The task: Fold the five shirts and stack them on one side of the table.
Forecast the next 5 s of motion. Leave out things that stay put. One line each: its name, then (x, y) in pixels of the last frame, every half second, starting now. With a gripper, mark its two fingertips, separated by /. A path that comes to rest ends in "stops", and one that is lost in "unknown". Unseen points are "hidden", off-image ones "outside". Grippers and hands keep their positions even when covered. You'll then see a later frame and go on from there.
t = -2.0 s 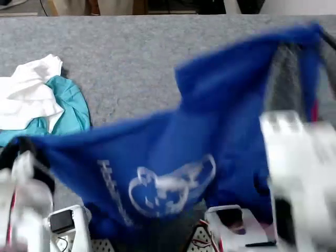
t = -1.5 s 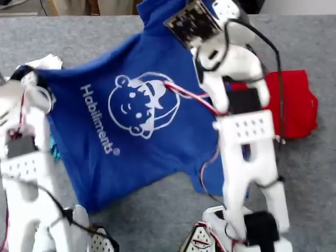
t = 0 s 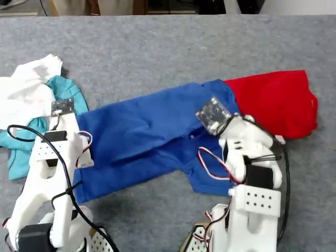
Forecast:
left gripper: (78, 153)/(82, 153) (82, 164)/(85, 165) (80, 171)/(84, 171) (79, 175)/(83, 176) (76, 180)/(84, 182) (71, 185)/(86, 189) (71, 166)/(84, 165) (70, 146)/(83, 142) (68, 139)/(80, 132) (64, 139)/(77, 132) (62, 141)/(75, 134)
right gripper: (225, 139)/(228, 137) (221, 156)/(224, 153) (222, 164)/(225, 161) (223, 165)/(226, 163) (222, 169)/(227, 164) (220, 175)/(229, 165) (216, 152)/(226, 142) (211, 128)/(222, 119) (213, 117)/(223, 106) (220, 114)/(227, 101) (223, 122)/(227, 108)

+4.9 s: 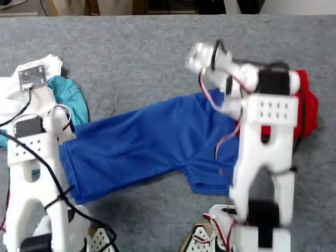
blue T-shirt: (157, 144) (157, 144) (157, 144) (157, 144) (153, 143) (148, 141) stops
left gripper: (61, 139)/(74, 132) (66, 149)/(80, 143) (67, 151)/(81, 145) (67, 151)/(81, 145) (67, 151)/(82, 146) (67, 152)/(82, 146) (67, 152)/(82, 146) (68, 154)/(84, 148) (73, 165)/(95, 158) (66, 173)/(87, 164) (69, 169)/(79, 165)
right gripper: (225, 111)/(230, 98) (214, 165)/(216, 150) (205, 183)/(205, 168) (206, 172)/(206, 169) (202, 149)/(202, 146) (191, 114)/(191, 110) (189, 107)/(190, 102) (212, 116)/(216, 107) (229, 142)/(236, 128) (231, 146)/(238, 132) (230, 147)/(238, 133)

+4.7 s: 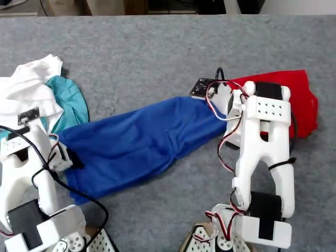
blue T-shirt: (145, 142) (145, 142) (147, 137) (173, 127) (184, 124) (185, 123) (188, 122) stops
left gripper: (62, 175)/(83, 167) (73, 165)/(77, 164) (83, 144)/(87, 144) (156, 121)/(160, 121) (202, 111)/(206, 111) (209, 107)/(214, 106) (128, 62)/(143, 52) (105, 110)/(117, 104) (95, 131)/(107, 126) (96, 132)/(108, 126) (137, 116)/(151, 110)
right gripper: (231, 147)/(238, 133) (230, 148)/(237, 133) (230, 148)/(237, 133) (257, 134)/(271, 128) (275, 137)/(290, 139) (266, 132)/(282, 133) (195, 108)/(209, 99) (184, 112)/(196, 104) (213, 116)/(223, 108) (230, 109)/(242, 103) (225, 119)/(236, 112)

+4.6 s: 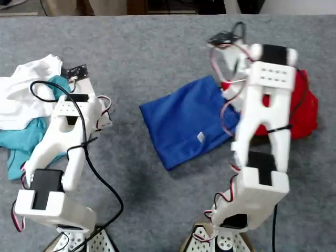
blue T-shirt: (189, 121) (189, 121) (190, 121) (190, 121) (190, 121) (187, 122) (172, 121) (152, 123) (145, 124) stops
left gripper: (96, 132)/(108, 126) (147, 112)/(162, 106) (148, 115)/(163, 110) (138, 110)/(153, 103) (151, 129)/(168, 119) (156, 130)/(160, 129) (136, 118)/(140, 116) (112, 114)/(127, 109) (81, 111)/(102, 102) (54, 134)/(73, 124) (54, 142)/(71, 130)
right gripper: (229, 106)/(241, 101) (224, 123)/(235, 115) (233, 115)/(245, 109) (238, 112)/(250, 107) (239, 114)/(251, 109) (239, 114)/(251, 109) (245, 114)/(257, 109) (215, 123)/(228, 117) (183, 130)/(196, 123) (165, 122)/(179, 120) (166, 123)/(173, 122)

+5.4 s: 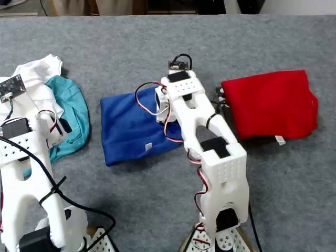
blue T-shirt: (145, 124) (190, 108) (231, 101) (264, 97) stops
teal T-shirt: (46, 128) (46, 128) (46, 128) (46, 128) (46, 128) (46, 128) (63, 125) (98, 138) (116, 147) (113, 145) (109, 142)
white T-shirt: (27, 96) (27, 96) (27, 96) (27, 96) (27, 96) (27, 96) (31, 96) (49, 98) (60, 99) (49, 97) (30, 94)
left gripper: (54, 142)/(71, 130) (54, 142)/(71, 130) (54, 142)/(71, 130) (51, 139)/(68, 127) (33, 127)/(49, 115) (30, 152)/(42, 140) (66, 135)/(72, 130) (119, 143)/(129, 133) (92, 132)/(106, 114) outside outside
right gripper: (168, 122)/(172, 121) (215, 100)/(219, 99) (262, 99)/(266, 99) (299, 97)/(305, 98) (303, 91)/(314, 94) (306, 90)/(318, 93) (295, 86)/(307, 90) (267, 80)/(281, 83) (180, 107)/(193, 103) (134, 133)/(143, 126) (136, 142)/(141, 139)

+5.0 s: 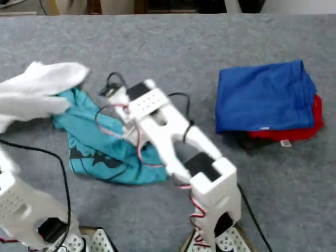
teal T-shirt: (109, 142) (132, 124) (134, 128) (135, 128) (135, 129) (135, 130) (132, 129) (126, 127) (115, 134) (106, 140) (106, 140)
white T-shirt: (30, 94) (16, 111) stops
left gripper: outside outside (45, 114)/(59, 82) (100, 90)/(116, 75) (98, 94)/(110, 83) (96, 97)/(104, 91) (77, 103)/(83, 99) (48, 111)/(51, 108) (40, 148)/(44, 144) (35, 177)/(38, 174) (35, 177)/(38, 174)
right gripper: (136, 142)/(141, 139) (188, 117)/(193, 115) (188, 118)/(197, 113) (186, 99)/(202, 97) (186, 99)/(202, 96) (186, 98)/(202, 96) (184, 104)/(200, 100) (180, 114)/(195, 107) (152, 112)/(166, 104) (130, 112)/(143, 103) (132, 113)/(143, 104)

